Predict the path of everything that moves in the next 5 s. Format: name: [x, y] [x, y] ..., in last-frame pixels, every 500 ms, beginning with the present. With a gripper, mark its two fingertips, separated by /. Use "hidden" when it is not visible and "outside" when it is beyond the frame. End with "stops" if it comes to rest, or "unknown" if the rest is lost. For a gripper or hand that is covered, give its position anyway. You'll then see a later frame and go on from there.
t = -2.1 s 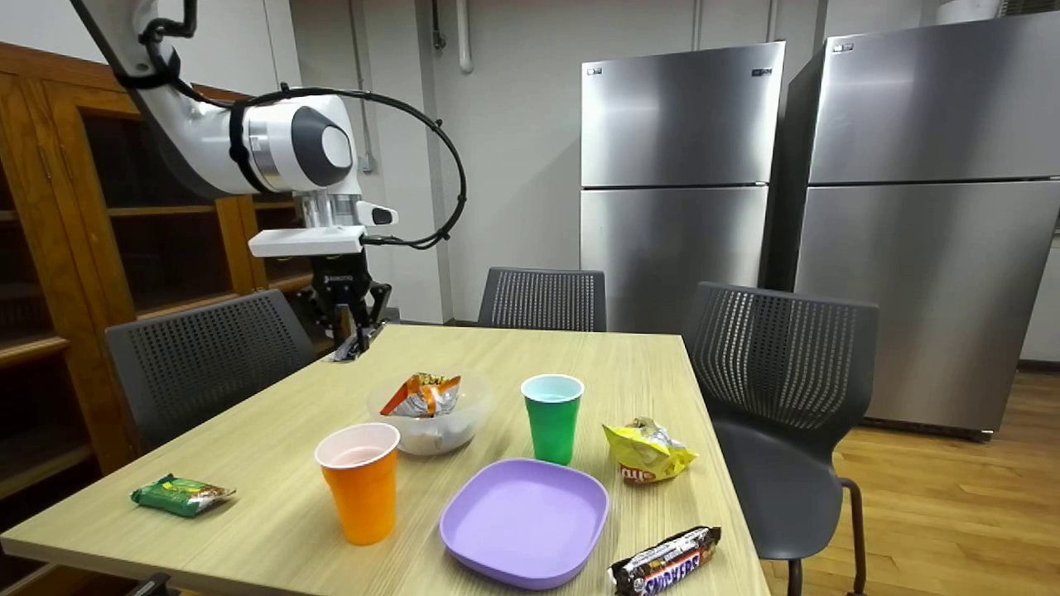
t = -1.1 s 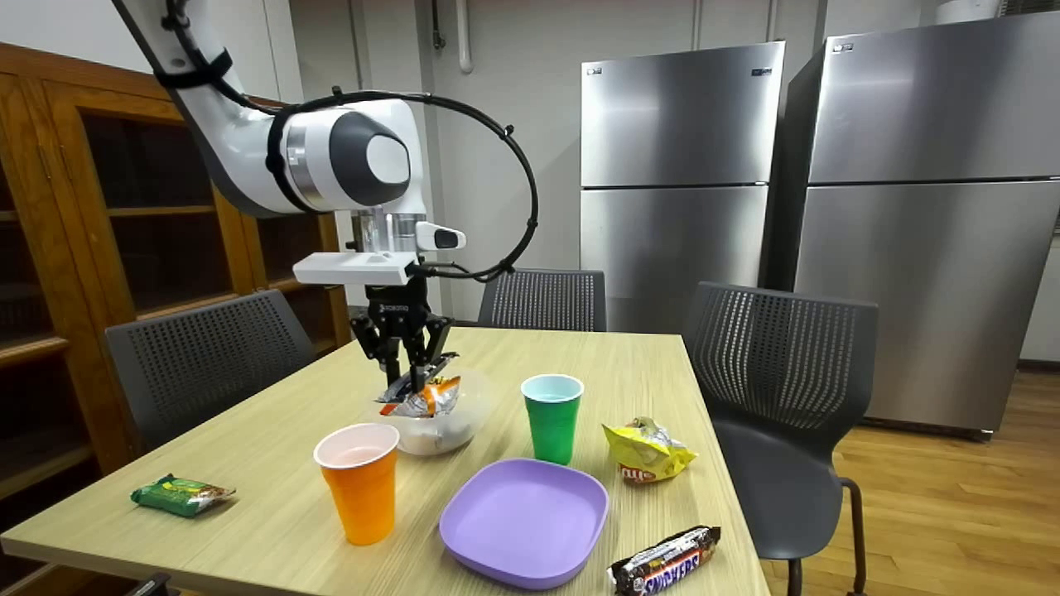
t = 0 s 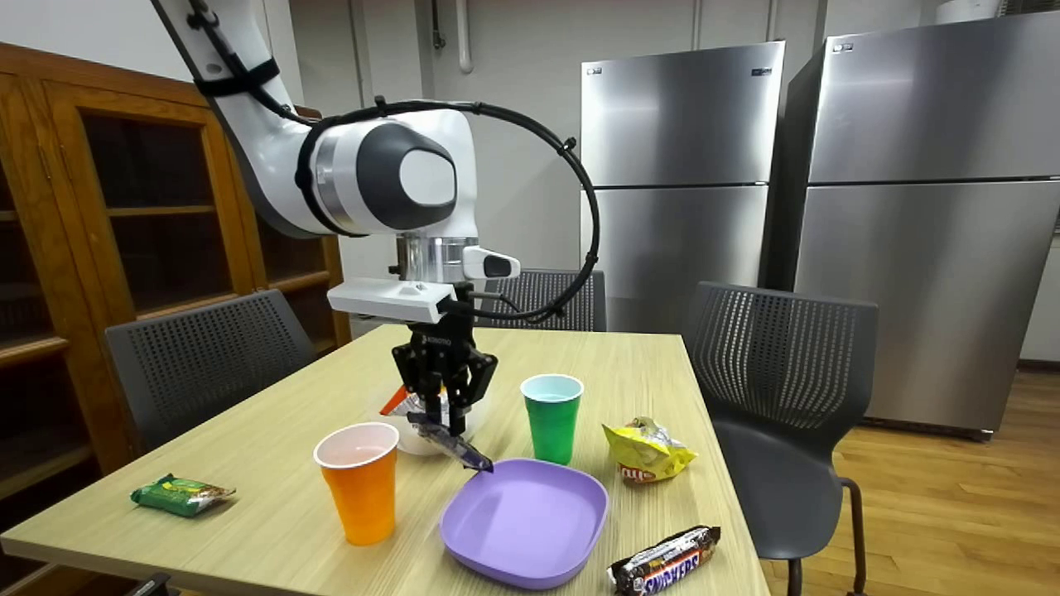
black and silver snack bar: [452, 442] [462, 488] [468, 504] stops
gripper: [458, 433]/[436, 428] [467, 445]/[445, 439] [485, 460]/[463, 453] [491, 456]/[448, 443] [479, 415]/[415, 408] [491, 392]/[426, 388] [491, 395]/[426, 390] [521, 411]/[456, 400] [583, 455]/[514, 432] [631, 502]/[561, 467] [657, 547]/[593, 501]

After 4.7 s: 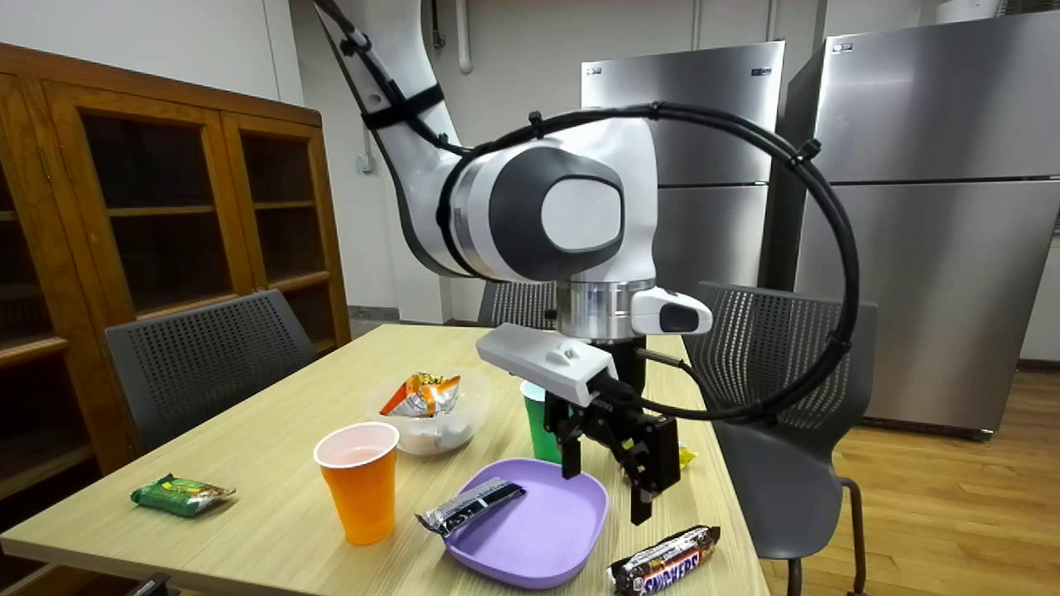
Snickers bar: [666, 563] [666, 563] [666, 563] [666, 563] [675, 569] [680, 571] [680, 566] [660, 546] [620, 514] [580, 482] [536, 468]
gripper: [641, 517]/[572, 479] [666, 562]/[604, 511] [695, 588]/[633, 533] outside/[638, 544] outside/[654, 573] outside/[664, 582] [678, 590]/[665, 577] [662, 555]/[656, 550] [643, 519]/[637, 515] [587, 482]/[581, 479] [528, 469]/[523, 467]

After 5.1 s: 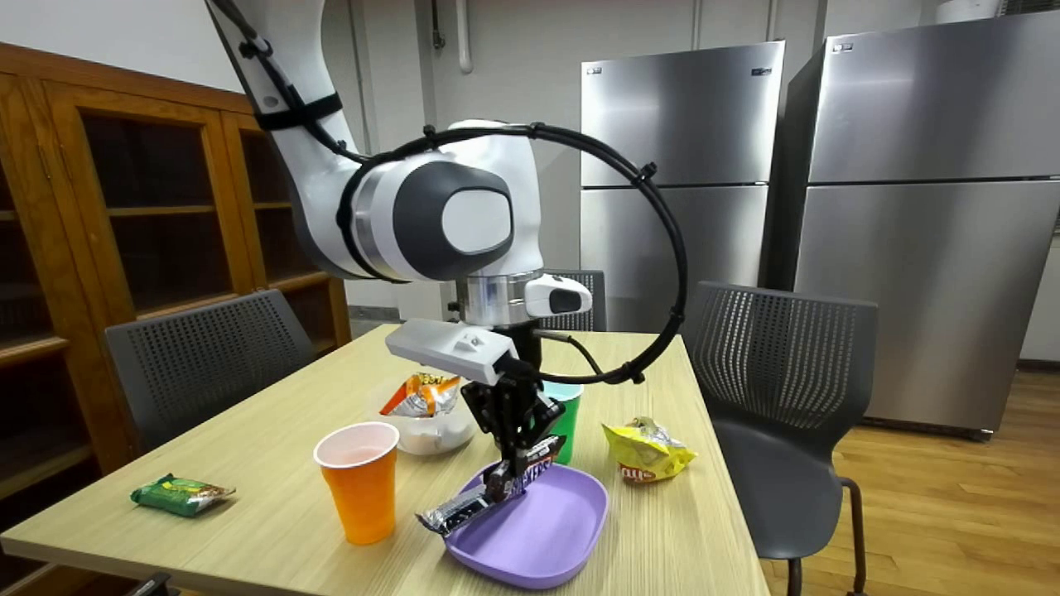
Snickers bar: [523, 469] [511, 476] [507, 487] [506, 497] [505, 508] [503, 518] stops
gripper: [519, 472]/[513, 470] [506, 479]/[500, 477] [502, 491]/[496, 489] [500, 501]/[494, 499] [521, 494]/[482, 481] [562, 468]/[498, 448] [597, 459]/[530, 437] [594, 461]/[528, 439] [617, 472]/[560, 439] [654, 486]/[600, 449] [682, 478]/[632, 439]

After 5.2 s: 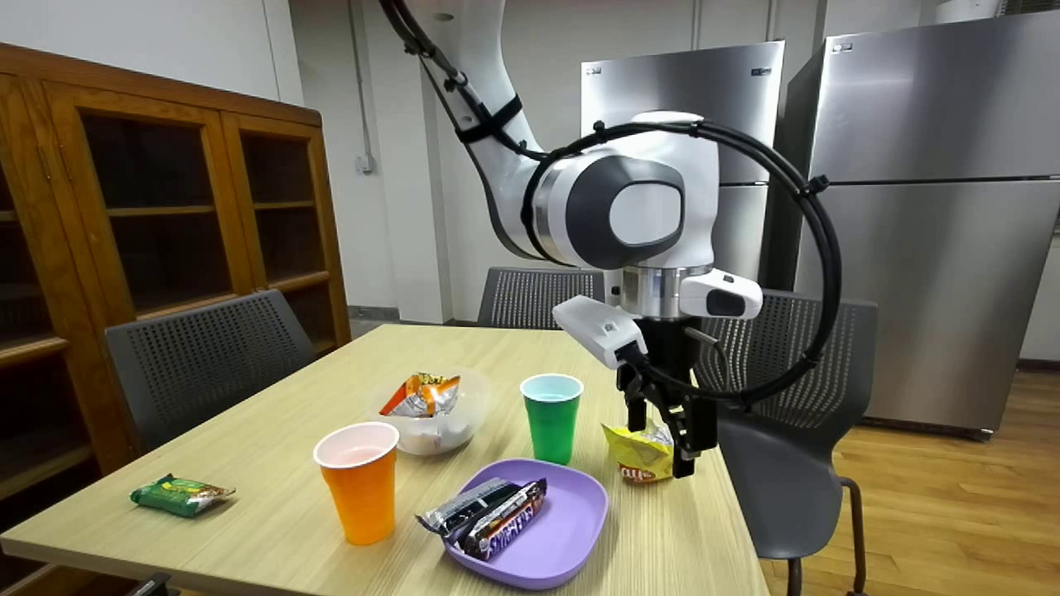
yellow chip bag: [648, 452] [648, 452] [648, 452] [648, 452] [648, 452] [649, 449] [651, 449] [659, 452] [676, 457] [679, 454] [671, 418]
gripper: [686, 474]/[638, 434] [680, 466]/[637, 427] [694, 450]/[645, 418] [700, 450]/[642, 427] [695, 454]/[637, 434] [699, 450]/[641, 431] [706, 444]/[648, 426] [694, 447]/[661, 436] [677, 444]/[676, 443] [678, 440]/[677, 440] [678, 409]/[677, 409]

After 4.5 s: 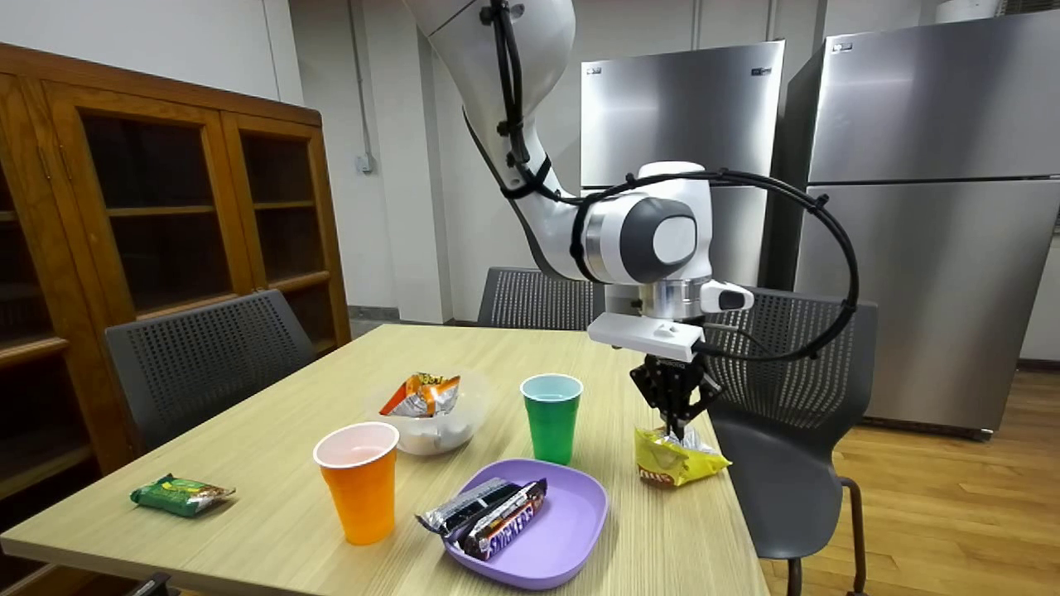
yellow chip bag: [679, 457] [672, 420] [665, 384] [643, 347] [594, 324] [544, 318] [501, 326] [466, 351] [452, 386] [445, 390] [444, 372]
gripper: [678, 441]/[677, 441] [678, 412]/[678, 411] [669, 370]/[668, 370] [641, 329]/[640, 329] [587, 307]/[586, 307] [541, 300]/[540, 300] [497, 309]/[496, 309] [462, 335]/[461, 334] [449, 367]/[449, 367] [441, 374]/[440, 374] [439, 358]/[438, 358]

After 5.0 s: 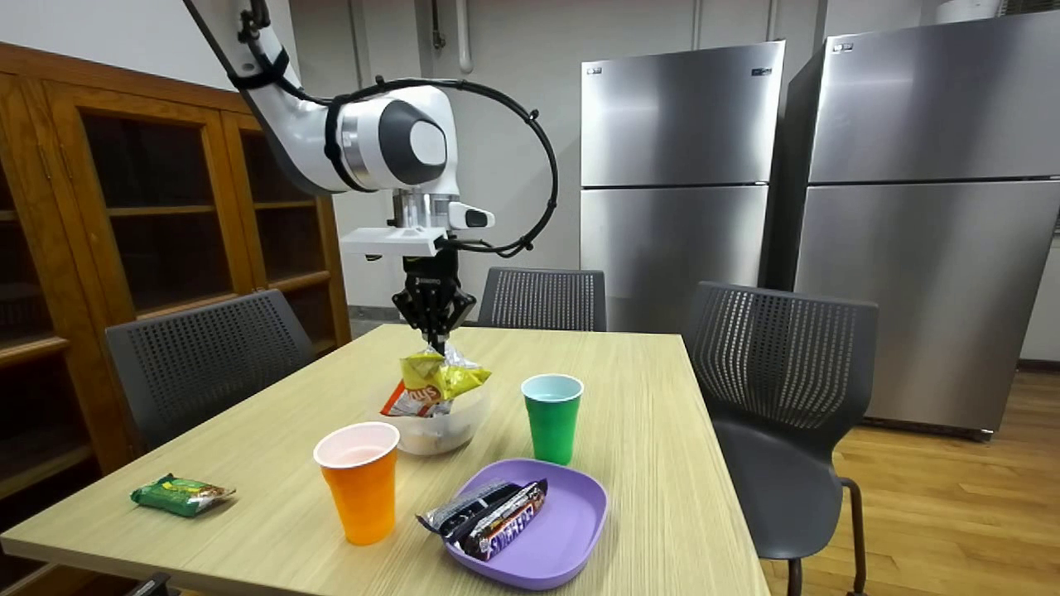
gripper: [439, 358]/[438, 358] [439, 356]/[436, 356] [452, 356]/[422, 353] [462, 330]/[413, 326] [453, 310]/[402, 306] [452, 308]/[399, 305] [433, 313]/[378, 311] [362, 320]/[297, 326] [306, 336]/[229, 352] [280, 351]/[204, 379] [277, 353]/[201, 382]

